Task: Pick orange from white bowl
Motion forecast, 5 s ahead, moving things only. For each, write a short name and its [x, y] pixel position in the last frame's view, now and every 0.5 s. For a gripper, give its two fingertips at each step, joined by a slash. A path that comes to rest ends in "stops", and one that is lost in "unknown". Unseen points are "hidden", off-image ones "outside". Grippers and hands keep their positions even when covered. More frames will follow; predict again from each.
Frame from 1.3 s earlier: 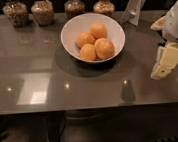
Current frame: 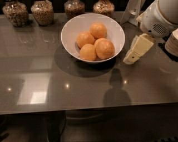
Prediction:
robot gripper: [127, 62]/[138, 19] [118, 58]/[134, 22] [113, 56]/[130, 24] [107, 55]/[125, 26] [103, 54]/[120, 30] [101, 53]/[117, 33] [100, 54]/[115, 36] [99, 56]/[112, 38] [97, 57]/[111, 40] [97, 58]/[109, 41] [97, 58]/[108, 42]

